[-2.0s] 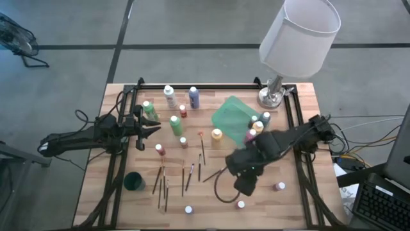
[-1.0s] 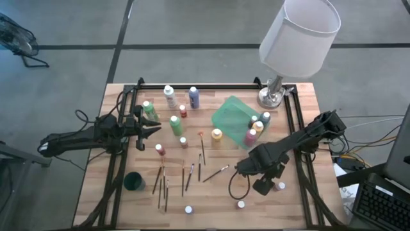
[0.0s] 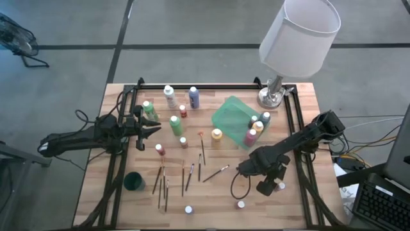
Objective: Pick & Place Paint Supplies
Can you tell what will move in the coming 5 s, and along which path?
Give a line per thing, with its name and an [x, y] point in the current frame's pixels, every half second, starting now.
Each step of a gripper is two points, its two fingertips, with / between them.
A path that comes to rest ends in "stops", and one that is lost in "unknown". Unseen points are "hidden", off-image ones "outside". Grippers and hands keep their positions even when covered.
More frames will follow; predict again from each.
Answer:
small purple paint bottle: [279, 187] [279, 187] [278, 187] [272, 187] [247, 175] [229, 141] [224, 107] [226, 106] [232, 109] [245, 116] [250, 120]
robot's right gripper: [277, 189]/[282, 182] [280, 189]/[284, 184] [279, 190]/[282, 185] [273, 191]/[275, 187] [253, 178]/[255, 175] [238, 145]/[241, 141] [235, 111]/[237, 108] [234, 109]/[236, 106] [233, 113]/[235, 110] [248, 122]/[250, 119] [250, 126]/[253, 123]

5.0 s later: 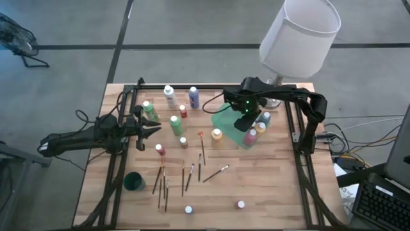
robot's right gripper: [250, 126]/[253, 123] [249, 128]/[251, 125] [250, 127]/[252, 124] [250, 126]/[252, 123] [251, 125]/[252, 121] [251, 125]/[252, 121] [251, 126]/[252, 121] [244, 123]/[247, 116] [235, 120]/[237, 116] [222, 133]/[222, 133] [232, 167]/[232, 167]

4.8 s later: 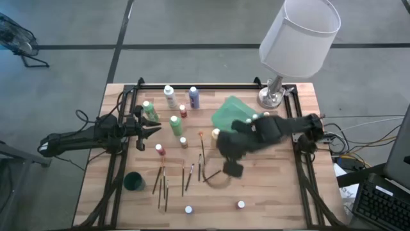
small red paint bottle: [240, 205] [240, 205] [240, 205] [240, 205] [240, 205] [240, 205] [240, 205] [240, 205] [240, 205] [237, 202] [233, 187]
robot's right gripper: [226, 153]/[226, 153] [247, 188]/[246, 188] [264, 212]/[264, 212] [254, 214]/[254, 213] [250, 210]/[248, 201] [246, 211]/[244, 198] [242, 210]/[240, 197] [242, 212]/[240, 201] [239, 211]/[238, 200] [240, 210]/[239, 205] [233, 190]/[232, 185]

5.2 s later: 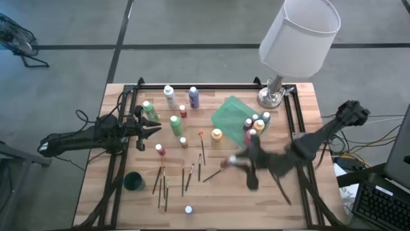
small red paint bottle: [228, 162] [237, 114] [232, 118] [230, 118] [231, 128] [238, 152] [242, 174] [245, 189] [256, 186] [259, 184] [259, 184]
robot's right gripper: [230, 162]/[231, 157] [236, 111]/[238, 107] [224, 111]/[226, 108] [223, 113]/[224, 110] [225, 117]/[227, 114] [238, 161]/[239, 156] [239, 176]/[240, 172] [245, 191]/[245, 186] [257, 188]/[257, 183] [258, 187]/[259, 181] [259, 192]/[259, 180]

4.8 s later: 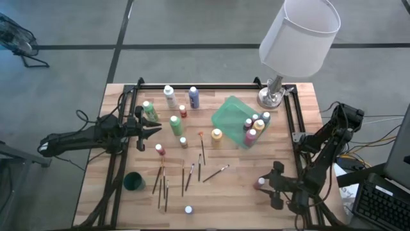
small red paint bottle: [259, 184] [258, 185] [258, 186] [258, 186] [258, 186] [259, 187] [259, 187] [259, 187] [259, 186] [260, 186] [246, 153]
robot's right gripper: [258, 190]/[259, 179] [261, 188]/[261, 178] [256, 163]/[255, 155] [245, 169]/[243, 162] [249, 182]/[248, 173] [257, 185]/[258, 176] [259, 190]/[259, 179] [260, 191]/[260, 181] [263, 190]/[263, 181] [264, 190]/[264, 185] [249, 182]/[248, 177]

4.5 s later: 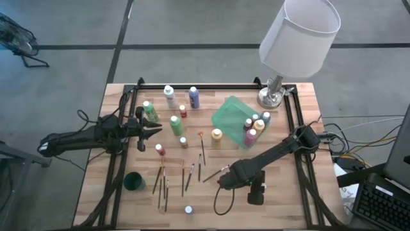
small red paint bottle: [260, 186] [246, 153] [232, 120] [218, 87] hidden hidden [242, 126] stops
robot's right gripper: [264, 190]/[264, 185] [249, 182]/[248, 177] [214, 110]/[216, 105] [226, 92]/[229, 89] [227, 111]/[229, 108] [241, 128]/[244, 125] [245, 131]/[248, 128] [243, 133]/[245, 130] [244, 130]/[246, 127] stops

